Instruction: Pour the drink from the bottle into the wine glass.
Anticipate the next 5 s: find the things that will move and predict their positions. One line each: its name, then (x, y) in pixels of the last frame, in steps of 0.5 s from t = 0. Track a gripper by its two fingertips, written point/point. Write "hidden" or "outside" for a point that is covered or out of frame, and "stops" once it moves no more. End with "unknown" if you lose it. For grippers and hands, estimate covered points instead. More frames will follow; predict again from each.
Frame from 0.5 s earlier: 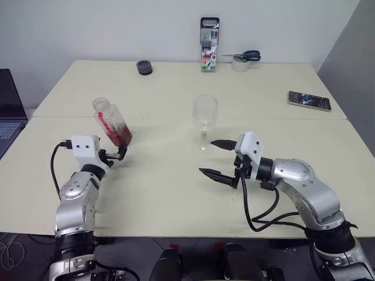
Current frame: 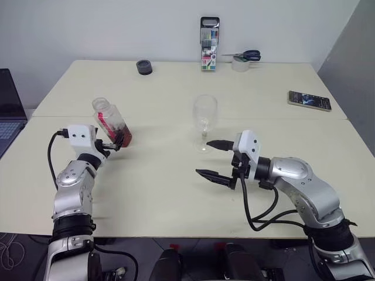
clear drink bottle with red label: (113, 124) (124, 120) (134, 116) (149, 104) (163, 95) (170, 87) (169, 86) (172, 83) (173, 80) (174, 77) (175, 74)
left gripper: (93, 128)/(122, 131) (107, 122)/(133, 125) (121, 116)/(144, 119) (138, 101)/(161, 106) (153, 88)/(175, 99) (163, 77)/(183, 91) (175, 74)/(181, 93) (180, 70)/(180, 91) (182, 67)/(178, 89) (183, 63)/(178, 85) (183, 59)/(178, 83)
right gripper: (206, 143)/(196, 170) (211, 141)/(199, 167) (216, 138)/(203, 164) (230, 132)/(214, 156) (244, 123)/(226, 145) (248, 118)/(228, 138) (240, 115)/(219, 135) (239, 116)/(219, 136) (237, 118)/(216, 138) stops

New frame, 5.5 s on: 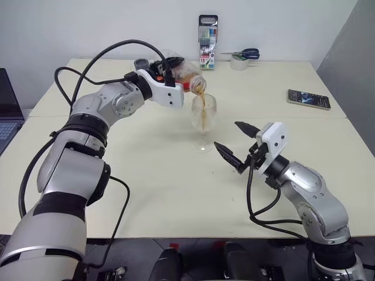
clear drink bottle with red label: (176, 71) (176, 70) (177, 68) (177, 67) (177, 66) (176, 67) (180, 69) (179, 74) (140, 104) (127, 123) (125, 127)
left gripper: (184, 59)/(178, 81) (183, 58)/(178, 81) (185, 55)/(179, 78) (185, 55)/(179, 77) (185, 54)/(178, 77) (184, 55)/(178, 78) (187, 56)/(182, 79) (180, 61)/(188, 81) (130, 101)/(150, 106) (115, 121)/(138, 123) (111, 129)/(139, 132)
right gripper: (234, 122)/(214, 142) (233, 124)/(212, 143) (232, 125)/(211, 145) (232, 126)/(210, 145) (231, 127)/(210, 146) (231, 127)/(210, 146) (231, 126)/(210, 146) (230, 124)/(209, 144) (214, 134)/(199, 161) (206, 137)/(194, 166) (207, 139)/(195, 167)

